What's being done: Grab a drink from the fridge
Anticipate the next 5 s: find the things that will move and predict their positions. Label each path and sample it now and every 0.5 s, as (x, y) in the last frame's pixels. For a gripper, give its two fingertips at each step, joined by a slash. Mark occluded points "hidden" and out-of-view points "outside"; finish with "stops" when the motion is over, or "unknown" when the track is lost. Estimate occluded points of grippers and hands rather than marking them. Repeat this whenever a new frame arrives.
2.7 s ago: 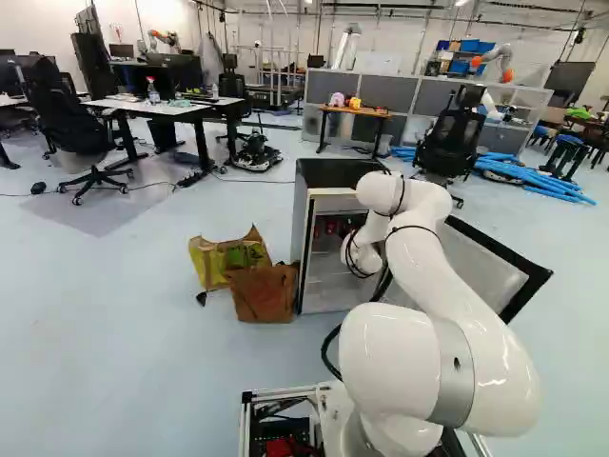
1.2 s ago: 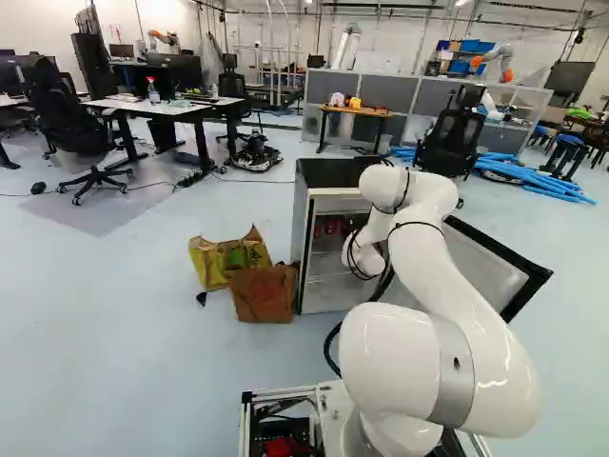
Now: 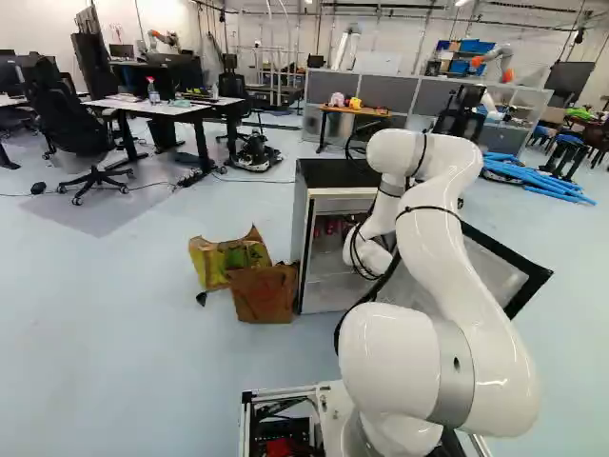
red soda can: (350, 230) (350, 232) (349, 234) (349, 236) (350, 235) (351, 232) (353, 224) (355, 221) (356, 218) (356, 209) (357, 199)
robot's right gripper: (344, 231)/(354, 232) (343, 232)/(354, 233) (342, 233)/(353, 234) (341, 234)/(353, 235) (342, 234)/(355, 235) (344, 227)/(357, 227) (345, 218)/(359, 219) (347, 215)/(360, 215) (347, 212)/(361, 212) (348, 206)/(362, 206) (348, 195)/(362, 194)

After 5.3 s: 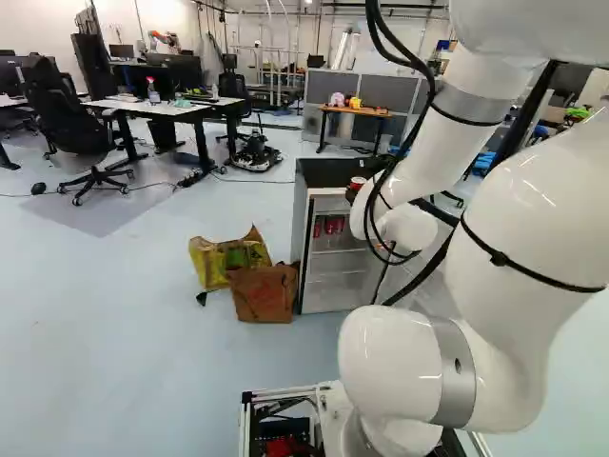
red soda can: (357, 193) (357, 179) (353, 175) (350, 173) hidden hidden hidden hidden hidden hidden hidden
robot's right gripper: (348, 187)/(362, 186) (347, 173)/(361, 173) (345, 169)/(358, 168) (343, 167)/(355, 166) (343, 167)/(355, 166) (343, 166)/(354, 166) (344, 166)/(356, 167) (344, 166)/(356, 167) (336, 166)/(366, 167) (336, 168)/(368, 170) (339, 173)/(373, 175)

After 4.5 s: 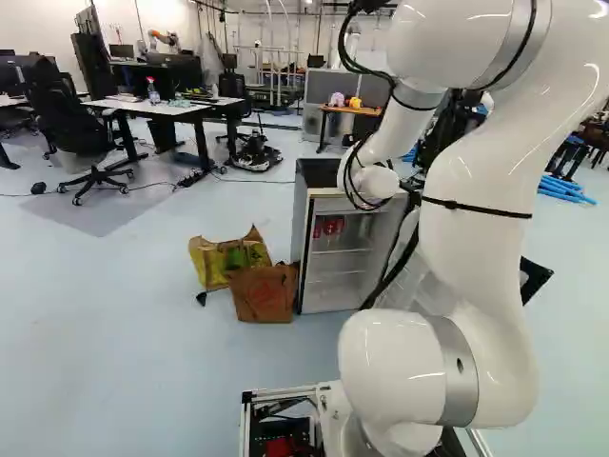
robot's right gripper: (336, 168)/(368, 170) (339, 173)/(373, 175) (351, 175)/(386, 178) (367, 171)/(405, 175) (382, 174)/(422, 179) (397, 179)/(438, 187) (412, 184)/(454, 195) (425, 189)/(468, 203) (436, 193)/(480, 211) (443, 201)/(487, 222) (454, 199)/(498, 221)

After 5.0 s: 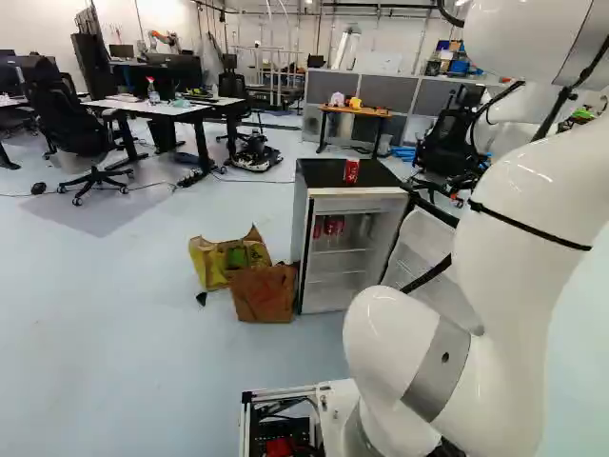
black mini fridge door: (453, 281) (453, 281) (453, 281) (453, 281) (453, 281) (453, 281) (451, 281) (447, 283) (440, 284) (430, 286) (420, 288)
robot's right gripper: (454, 199)/(498, 221) (459, 200)/(502, 221) (463, 201)/(505, 222) (465, 206)/(505, 226) (463, 215)/(502, 236) (461, 217)/(500, 239) (458, 223)/(498, 246) (458, 228)/(499, 253) (456, 234)/(498, 260) (450, 239)/(494, 266) (443, 243)/(488, 272)

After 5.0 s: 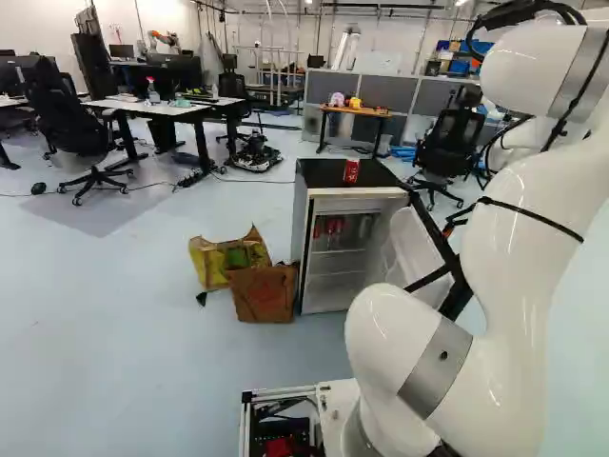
black mini fridge door: (420, 288) (408, 288) (397, 288) (384, 287) (373, 284) (366, 280) (361, 276) (357, 270) (355, 265) (354, 260) (353, 257)
robot's right gripper: (443, 243)/(488, 272) (433, 246)/(478, 275) (422, 250)/(469, 277) (412, 256)/(461, 279) (401, 257)/(450, 275) (388, 254)/(436, 266) (374, 247)/(418, 254) (358, 237)/(399, 240) (347, 226)/(384, 227) (338, 218)/(374, 219) (337, 216)/(373, 217)

